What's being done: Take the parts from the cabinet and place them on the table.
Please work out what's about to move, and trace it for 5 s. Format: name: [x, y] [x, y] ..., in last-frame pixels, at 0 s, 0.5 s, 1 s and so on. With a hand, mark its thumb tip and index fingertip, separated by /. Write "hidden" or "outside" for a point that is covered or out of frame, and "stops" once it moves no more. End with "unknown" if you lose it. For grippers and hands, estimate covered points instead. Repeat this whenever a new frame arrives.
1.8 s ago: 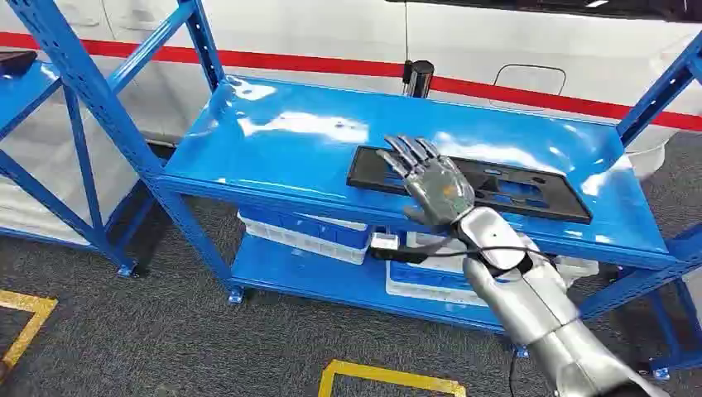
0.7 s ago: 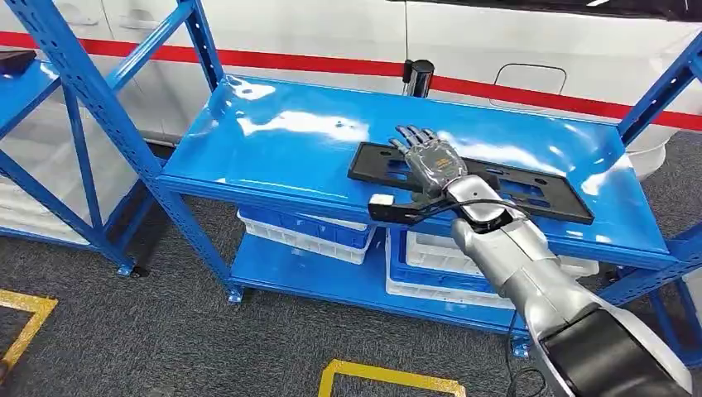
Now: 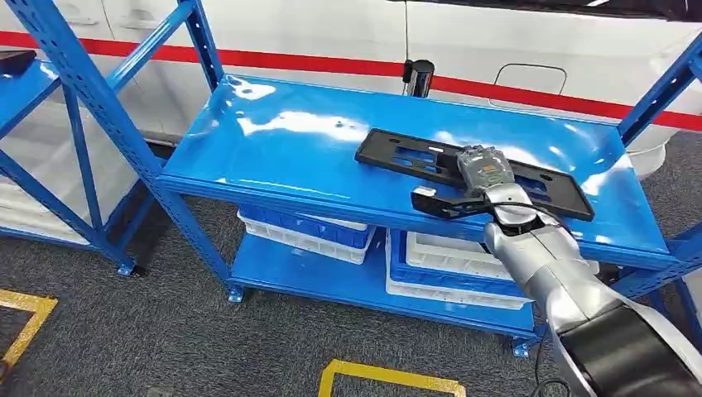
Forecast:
black license plate holder: [473, 171] [428, 151] [416, 117] [415, 130] [416, 162] [427, 166] [434, 166] [436, 164] [438, 160] [453, 161] [459, 165]
right robot hand: [456, 189]/[457, 156] [425, 171]/[424, 139] [422, 142]/[425, 108] [421, 154]/[428, 121] [419, 187]/[424, 155] [430, 189]/[435, 157] [438, 192]/[442, 159] [439, 189]/[444, 156] [438, 183]/[444, 151] [451, 185]/[458, 153] [457, 188]/[465, 156]

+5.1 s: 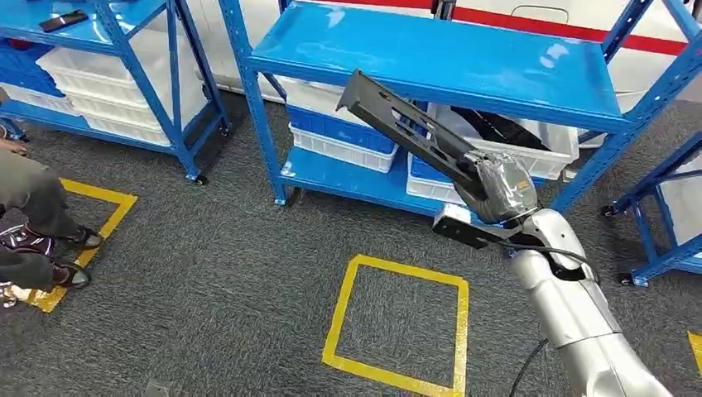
black license plate holder: [460, 166] [459, 165] [460, 165] [465, 163] [466, 165] [464, 167] [457, 168] [453, 172] [441, 171] [420, 166] [409, 167]
right robot hand: [457, 189]/[466, 157] [456, 188]/[464, 156] [456, 188]/[465, 156] [460, 186]/[470, 155] [461, 188]/[471, 155] [461, 190]/[469, 157] [453, 192]/[460, 160] [450, 197]/[457, 166] [439, 196]/[445, 166] [420, 192]/[424, 161] [409, 195]/[412, 163]

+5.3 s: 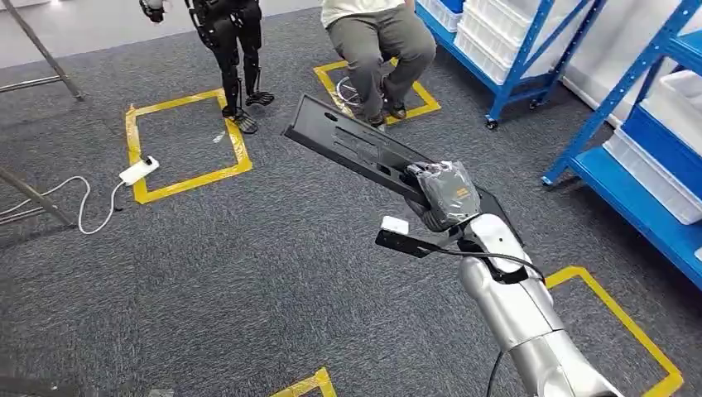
black license plate holder: [407, 171] [405, 170] [396, 173] [391, 177] [391, 179] [388, 180] [379, 179] [375, 177] [372, 177] stops
right robot hand: [406, 198]/[409, 168] [404, 197]/[405, 167] [396, 200]/[397, 169] [392, 204]/[392, 173] [391, 207]/[390, 176] [388, 207]/[387, 176] [380, 206]/[379, 175] [377, 205]/[374, 174] [374, 206]/[371, 174] [372, 207]/[368, 175] [370, 208]/[365, 176]

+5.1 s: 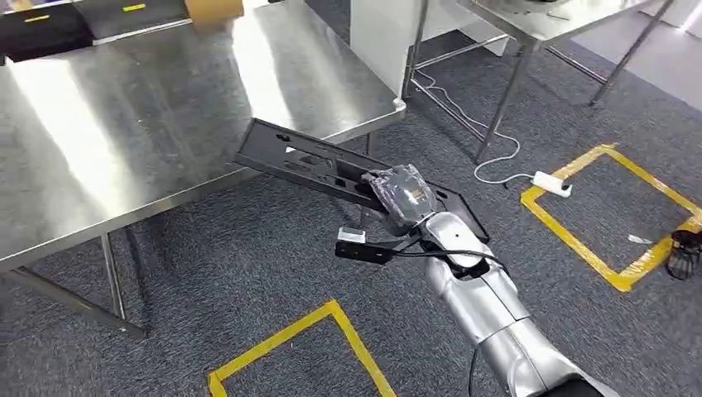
black license plate holder: [366, 179] [354, 179] [341, 180] [328, 181] [364, 191] [380, 179] [395, 167] [419, 166] [444, 168] [456, 170] [460, 174]
right robot hand: [370, 208]/[364, 177] [359, 210]/[352, 178] [348, 211]/[340, 179] [338, 213]/[328, 180] [370, 219]/[361, 189] [382, 206]/[374, 176] [395, 193]/[388, 163] [415, 193]/[410, 161] [438, 195]/[434, 163] [449, 198]/[446, 164] [452, 201]/[448, 166]

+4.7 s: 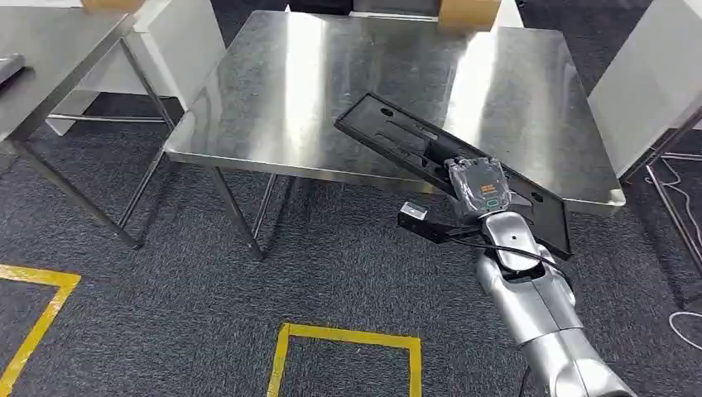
black license plate holder: [457, 171] [462, 175] [462, 173] [454, 170] [453, 179] [450, 182] [366, 194] [335, 200] [345, 192] [360, 181] [348, 199]
right robot hand: [450, 198]/[446, 165] [453, 203]/[450, 168] [452, 200]/[450, 165] [446, 196]/[443, 162] [444, 205]/[441, 171] [441, 206]/[437, 172] [367, 220]/[358, 189] [339, 225]/[328, 196] [346, 216]/[336, 187] [358, 203]/[348, 175] [349, 208]/[341, 158]

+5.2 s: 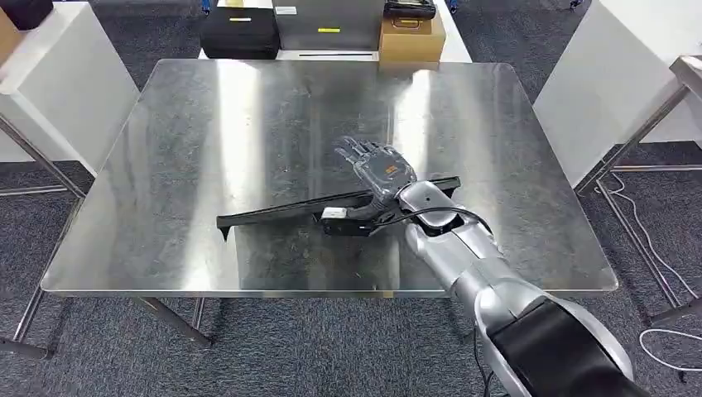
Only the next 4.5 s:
black license plate holder: [341, 209] [350, 229] [355, 236] [355, 228] [359, 227] [370, 227] [377, 229] [442, 247] [477, 263] [529, 301]
right robot hand: [343, 212]/[336, 150] [354, 191]/[355, 133] [358, 174]/[368, 121] [354, 165]/[370, 118] [355, 164]/[374, 119] [358, 167]/[377, 123] [347, 168]/[360, 113] stops

